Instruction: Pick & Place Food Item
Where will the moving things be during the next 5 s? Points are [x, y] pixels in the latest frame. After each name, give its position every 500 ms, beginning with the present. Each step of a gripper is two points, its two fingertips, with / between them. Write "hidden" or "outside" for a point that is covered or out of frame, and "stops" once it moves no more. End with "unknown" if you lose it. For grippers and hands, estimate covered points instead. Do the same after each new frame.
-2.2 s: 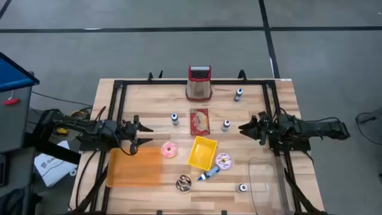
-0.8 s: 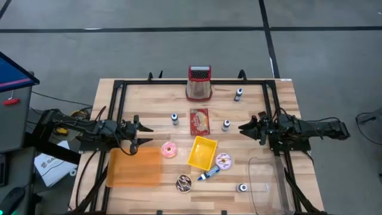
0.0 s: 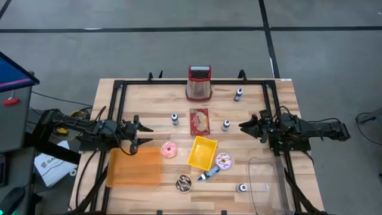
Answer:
robot's left gripper: [154, 132]/[153, 139] [154, 132]/[153, 139] [153, 128]/[152, 136] [151, 125]/[149, 132] [151, 125]/[150, 133] [151, 125]/[150, 133] [140, 116]/[140, 125] [146, 104]/[149, 112] [146, 97]/[151, 104] [144, 100]/[149, 108] [145, 103]/[149, 111]
robot's right gripper: [240, 129]/[239, 125] [239, 130]/[238, 126] [239, 130]/[238, 126] [240, 132]/[238, 129] [239, 125]/[238, 122] [241, 112]/[241, 110] [243, 121]/[241, 116] [242, 126]/[240, 120] [231, 129]/[234, 124] [226, 150]/[231, 143] [225, 155]/[231, 148]

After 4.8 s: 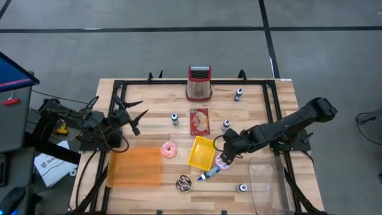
lavender frosted donut: [223, 161] [223, 161] hidden hidden hidden hidden hidden hidden [207, 153] [206, 151] [205, 149]
robot's right gripper: [224, 153]/[230, 146] [224, 159]/[229, 151] [224, 163]/[229, 155] [223, 160]/[228, 153] [223, 161]/[228, 154] [224, 161]/[229, 154] [225, 157]/[227, 154] [220, 154]/[221, 153] [206, 149]/[207, 147] [203, 145]/[204, 143] [203, 145]/[204, 143]

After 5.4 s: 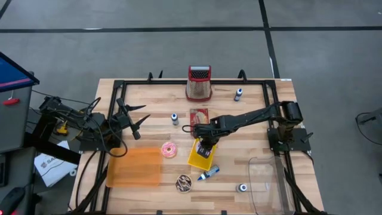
robot's left gripper: [147, 106]/[151, 114] [147, 106]/[151, 114] [147, 106]/[151, 114] [147, 106]/[151, 114] [147, 106]/[151, 114] [151, 113]/[153, 122] [166, 130]/[166, 138] [166, 138]/[165, 148] [168, 139]/[167, 148] [171, 140]/[169, 150] [172, 139]/[170, 148]
robot's right gripper: [204, 147]/[205, 145] [203, 147]/[204, 145] [203, 147]/[205, 142] [204, 146]/[208, 139] [200, 147]/[204, 140] [193, 156]/[194, 148] [206, 159]/[207, 151] [215, 170]/[216, 161] [220, 172]/[222, 162] stops

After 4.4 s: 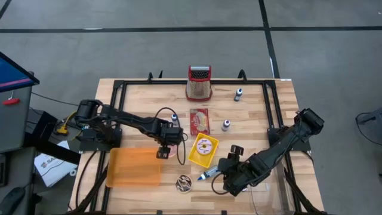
pink frosted donut: [169, 149] [169, 149] [169, 149] [169, 149] [170, 149] [176, 146] [186, 144] [194, 145] [201, 147] [204, 147] [204, 145]
robot's left gripper: [171, 140]/[169, 149] [172, 139]/[170, 148] [171, 140]/[170, 149] [171, 142]/[169, 151] [174, 142]/[173, 148] [179, 142]/[178, 143] [195, 137]/[194, 139] [205, 140]/[204, 142] [206, 143]/[205, 146] [207, 142]/[205, 147] [207, 137]/[204, 144]
robot's right gripper: [221, 171]/[223, 161] [222, 170]/[224, 161] [222, 170]/[224, 161] [224, 172]/[226, 162] [224, 171]/[227, 162] [225, 169]/[228, 160] [225, 167]/[228, 158] stops

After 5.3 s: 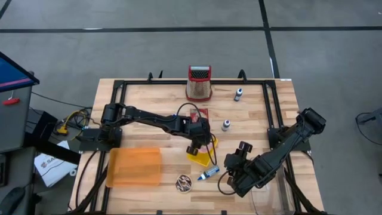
robot's left gripper: [207, 136]/[204, 143] [194, 135]/[192, 143] [184, 163]/[181, 172] [184, 172]/[181, 182] [187, 173]/[185, 184] [187, 173]/[184, 183] [189, 174]/[186, 183] [188, 174]/[185, 184] [188, 174]/[185, 183] [188, 174]/[185, 183] [187, 177]/[186, 180]

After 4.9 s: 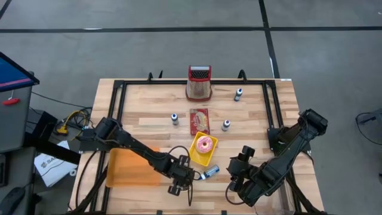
chocolate striped donut: [184, 182] [191, 170] [198, 157] [200, 152] [200, 153] [199, 155] stops
robot's left gripper: [187, 177]/[186, 181] [194, 163]/[194, 167] [202, 145]/[202, 149] [201, 143]/[201, 148] [200, 142]/[200, 151] [198, 142]/[197, 151] [198, 138]/[198, 148] [181, 127]/[184, 137] [168, 116]/[172, 126] [162, 115]/[165, 125] [159, 113]/[162, 123]
robot's right gripper: [227, 168]/[230, 159] [228, 169]/[231, 160] [228, 169]/[231, 160] [227, 169]/[231, 159] [227, 169]/[231, 159] [227, 168]/[231, 159] [227, 168]/[231, 159] [226, 165]/[230, 156] [212, 152]/[216, 144] [200, 128]/[204, 121] [199, 128]/[202, 120]

